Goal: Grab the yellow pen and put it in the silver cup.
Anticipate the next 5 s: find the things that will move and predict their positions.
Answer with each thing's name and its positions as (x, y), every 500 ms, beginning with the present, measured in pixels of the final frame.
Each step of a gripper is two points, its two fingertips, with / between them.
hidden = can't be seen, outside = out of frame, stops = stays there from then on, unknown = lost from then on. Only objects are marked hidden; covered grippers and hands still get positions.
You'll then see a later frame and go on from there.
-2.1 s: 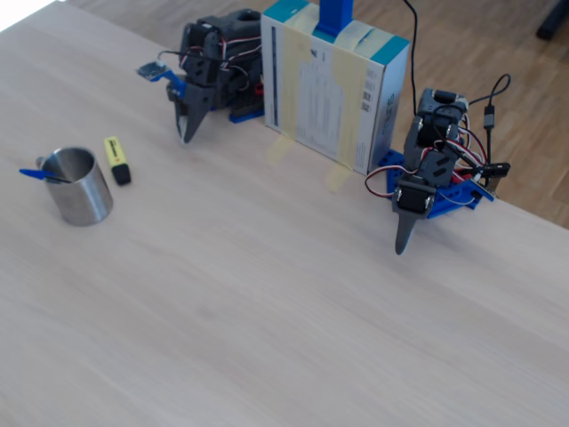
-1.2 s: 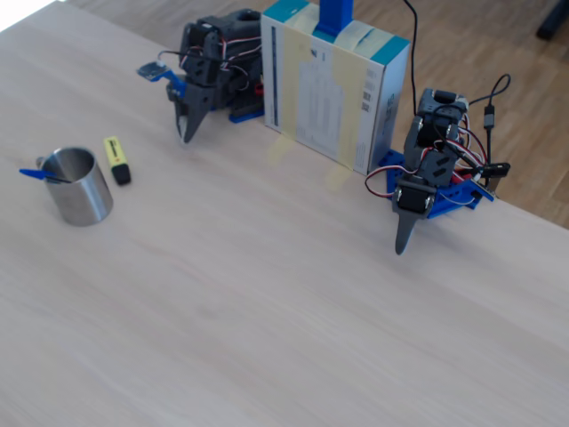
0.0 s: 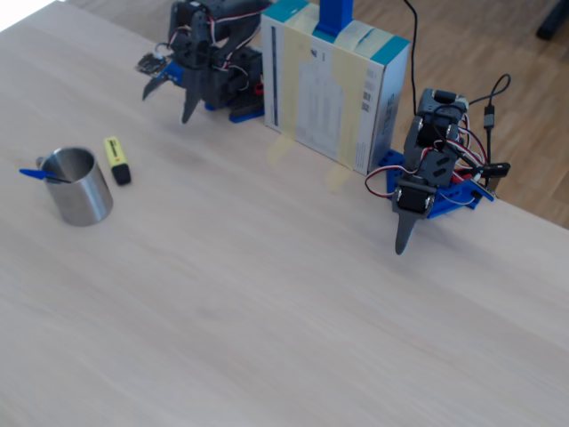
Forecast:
gripper: (173, 128)/(166, 114) (158, 118)/(145, 102) (154, 125)/(135, 109) (152, 134)/(128, 120) (140, 130)/(120, 115) (137, 143)/(118, 127) (128, 153)/(106, 138) (131, 173)/(109, 158) (132, 175)/(111, 160) (134, 174)/(113, 159) (135, 174)/(122, 165)

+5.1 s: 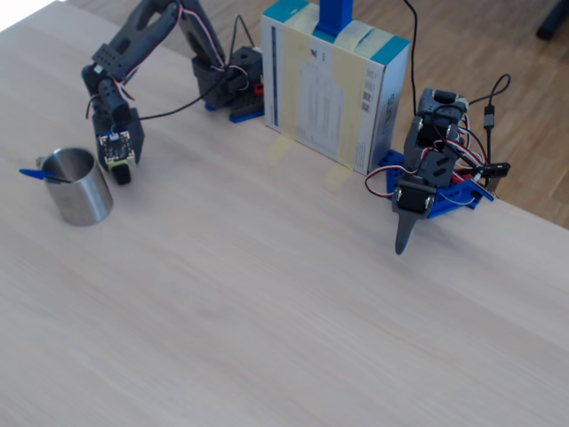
yellow highlighter pen: (117, 161) (120, 160) (123, 159) (123, 159) (124, 159) (125, 154) (123, 142) (122, 131) (135, 135) (139, 133) (128, 128)
gripper: (135, 174)/(123, 166) (135, 174)/(126, 168) (135, 174)/(126, 168) (135, 174)/(127, 169) (135, 174)/(128, 170) (137, 169)/(130, 164) (128, 161)/(121, 156) (121, 151)/(113, 146) (135, 152)/(128, 148) (140, 151)/(134, 148) (141, 132)/(137, 133)

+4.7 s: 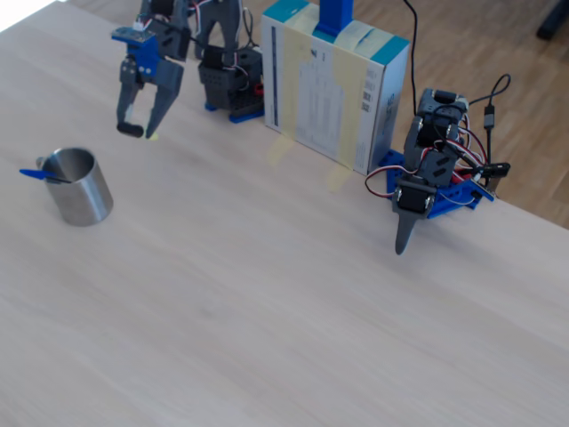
yellow highlighter pen: (139, 132) (121, 125) (102, 119) (84, 110) (69, 91) (60, 81) (51, 91) (39, 102) (35, 112) (42, 134) (49, 150)
gripper: (140, 140)/(134, 139) (131, 126)/(128, 128) (109, 116)/(108, 122) (74, 100)/(73, 108) (54, 72)/(52, 79) (50, 68)/(46, 73) (46, 89)/(43, 93) (25, 90)/(22, 93) (23, 105)/(20, 108) (30, 130)/(28, 132) (36, 148)/(34, 149)

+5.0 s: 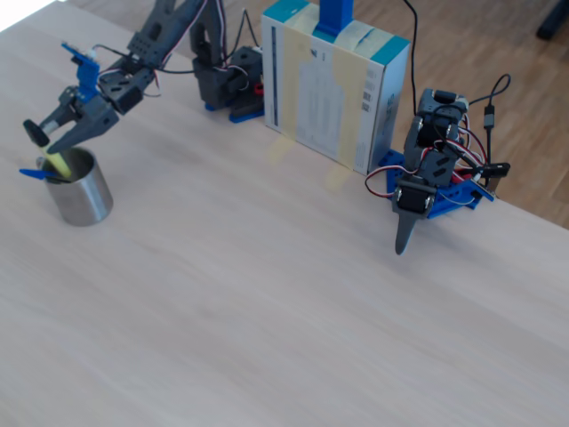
yellow highlighter pen: (49, 150) (55, 163) (58, 167) (63, 173) (65, 178) (72, 172) (74, 171) stops
blue ballpoint pen: (55, 179) (57, 180) (58, 181) (65, 183) stops
gripper: (36, 148)/(34, 149) (42, 162)/(41, 162) (45, 167)/(44, 167) (48, 169)/(47, 169) (50, 171)/(47, 171) (51, 167)/(46, 168) (56, 168)/(51, 171) (65, 145)/(60, 153) (92, 123)/(84, 134) (104, 107)/(93, 121) (114, 113)/(105, 124)

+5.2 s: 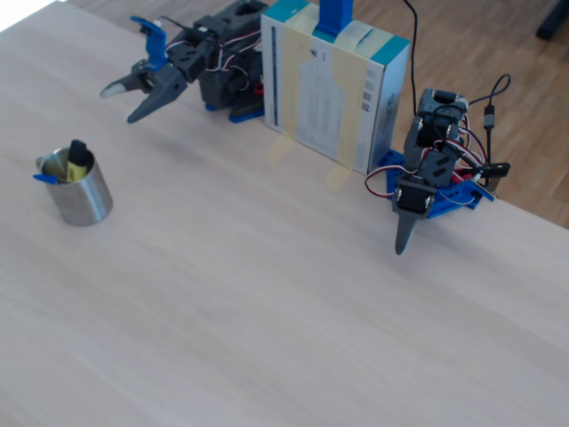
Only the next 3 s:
gripper: (120, 118)/(114, 127) (147, 140)/(145, 139) (170, 146)/(169, 137) (178, 146)/(178, 134) (178, 147)/(178, 140) (179, 146)/(179, 146) (179, 146)/(179, 146)

